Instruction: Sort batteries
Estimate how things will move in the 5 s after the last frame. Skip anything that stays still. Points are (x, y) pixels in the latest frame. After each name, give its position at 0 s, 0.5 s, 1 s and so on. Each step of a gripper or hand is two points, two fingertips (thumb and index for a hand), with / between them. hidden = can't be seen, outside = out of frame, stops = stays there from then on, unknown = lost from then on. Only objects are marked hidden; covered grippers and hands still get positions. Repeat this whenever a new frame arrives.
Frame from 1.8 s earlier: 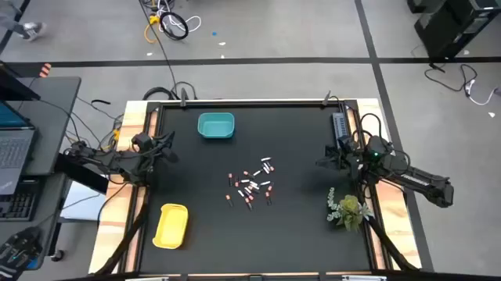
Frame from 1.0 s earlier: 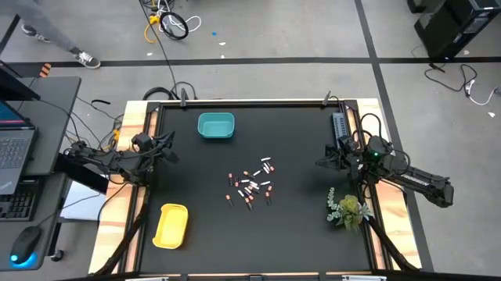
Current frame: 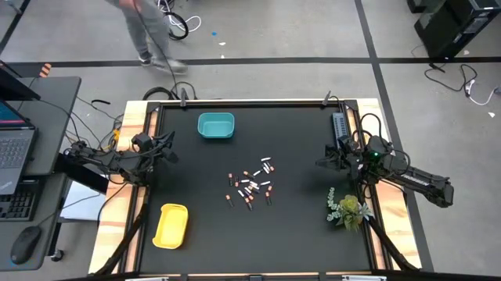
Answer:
left gripper: (173, 131)/(175, 133) (173, 131)/(175, 133) (173, 131)/(175, 133) (174, 133)/(175, 134) (169, 129)/(171, 130) (165, 126)/(167, 128) (184, 140)/(186, 142) (186, 144)/(188, 147) (185, 140)/(188, 145) (184, 138)/(187, 143) (185, 143)/(187, 148)
right gripper: (315, 162)/(315, 164) (315, 162)/(315, 164) (315, 162)/(315, 164) (315, 162)/(315, 164) (315, 162)/(315, 164) (315, 162)/(315, 164) (315, 162)/(315, 164) (315, 145)/(314, 148) (316, 135)/(315, 138) (298, 144)/(298, 146) (279, 164)/(279, 168)
passer-by's hand: (139, 8)/(135, 12) (199, 29)/(196, 34) (250, 44)/(245, 50) (323, 52)/(318, 57) (458, 67)/(452, 76) (440, 30)/(433, 33) outside outside outside outside outside

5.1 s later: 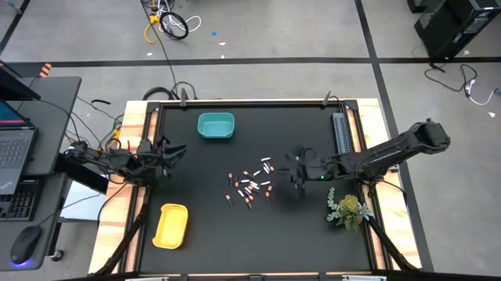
white and black battery: (266, 159) (266, 159) (266, 159) (266, 159) (266, 159) (265, 155) (260, 147) (230, 126) (220, 123) stops
left gripper: (186, 144)/(187, 149) (192, 143)/(194, 148) (194, 144)/(196, 148) (194, 144)/(196, 148) (194, 144)/(196, 148) (194, 144)/(196, 148) (194, 144)/(196, 148) (195, 140)/(198, 145) (194, 141)/(198, 146) (196, 143)/(200, 150) (202, 144)/(205, 151)
right gripper: (276, 169)/(276, 173) (270, 160)/(270, 166) (268, 157)/(268, 164) (267, 156)/(267, 163) (266, 157)/(267, 161) (266, 153)/(266, 156) (261, 145)/(262, 148) (231, 125)/(231, 128) (222, 120)/(222, 126) (225, 119)/(225, 126) (257, 162)/(257, 169)

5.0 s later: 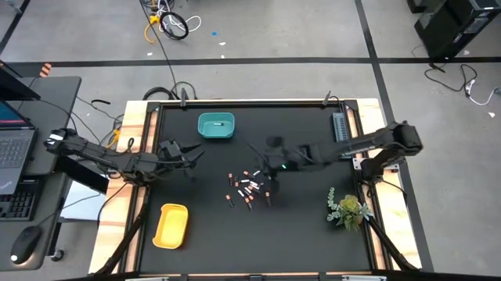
copper and black battery: (268, 198) (268, 198) (268, 198) (268, 198) (268, 198) (268, 198) (268, 200) (270, 195) (269, 192) (262, 189) (251, 183)
left gripper: (202, 144)/(205, 151) (213, 159)/(216, 166) (220, 169)/(222, 177) (222, 175)/(223, 184) (218, 179)/(220, 187) (218, 179)/(220, 187) (219, 179)/(220, 187) (219, 180)/(221, 187) (220, 180)/(222, 187) (230, 185)/(230, 193) (243, 178)/(241, 186)
right gripper: (257, 162)/(257, 169) (265, 190)/(264, 197) (269, 196)/(265, 202) (272, 197)/(266, 202) (275, 198)/(269, 203) (273, 198)/(266, 202) (271, 199)/(266, 201) (272, 195)/(268, 197) (271, 192)/(268, 194) (264, 188)/(261, 191) (253, 182)/(252, 185)

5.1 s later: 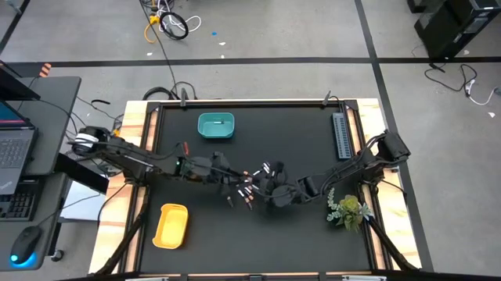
copper and black battery: (249, 182) (247, 181) (246, 181) (246, 180) (246, 180) (246, 180) (237, 179) (190, 197) (175, 209) hidden (178, 210)
left gripper: (245, 176)/(243, 184) (247, 176)/(244, 185) (247, 176)/(244, 185) (247, 178)/(245, 183) (246, 179)/(245, 182) (246, 179)/(245, 182) (237, 177)/(236, 180) (191, 195)/(189, 198) (176, 207)/(173, 210) (178, 208)/(174, 212) (192, 203)/(187, 209)

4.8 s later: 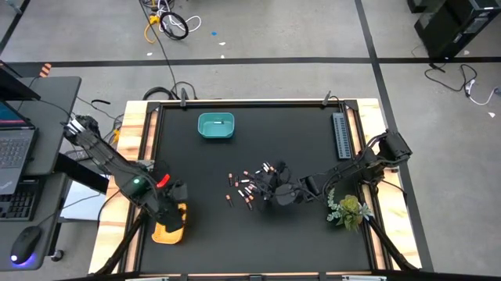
copper and black battery: (229, 201) (229, 201) (229, 201) hidden hidden hidden hidden hidden (176, 219) stops
left gripper: (182, 206)/(176, 212) (208, 199)/(202, 205) (229, 193)/(224, 200) (232, 196)/(226, 202) (227, 200)/(224, 202) (209, 202)/(206, 205) (190, 205)/(187, 208) (178, 213)/(175, 215) (177, 215)/(171, 218) (181, 203)/(174, 208) (202, 178)/(199, 186)
right gripper: (254, 175)/(250, 183) (258, 180)/(254, 189) (261, 185)/(257, 193) (260, 185)/(257, 193) (261, 185)/(258, 193) (266, 185)/(262, 192) (271, 184)/(267, 191) (272, 183)/(268, 190) (273, 183)/(268, 190) (273, 182)/(269, 189) (271, 170)/(269, 178)

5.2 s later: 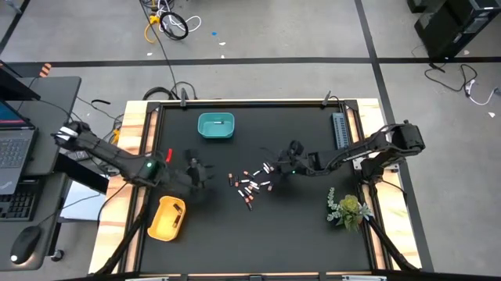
copper and black battery: (269, 165) (269, 165) (270, 166) (271, 165) (269, 161) (259, 157) (248, 158) (238, 160) (229, 161) stops
left gripper: (214, 166)/(214, 176) (220, 156)/(220, 166) (217, 153)/(217, 164) (213, 148)/(213, 160) (213, 148)/(212, 160) (215, 154)/(216, 163) (220, 157)/(221, 166) (224, 160)/(226, 170) (228, 163)/(230, 173) (231, 163)/(233, 173) (232, 164)/(233, 170)
right gripper: (271, 163)/(269, 171) (272, 163)/(269, 171) (272, 164)/(269, 169) (272, 164)/(270, 167) (269, 160)/(268, 163) (259, 156)/(259, 159) (248, 157)/(248, 160) (238, 158)/(238, 161) (230, 160)/(230, 163) stops

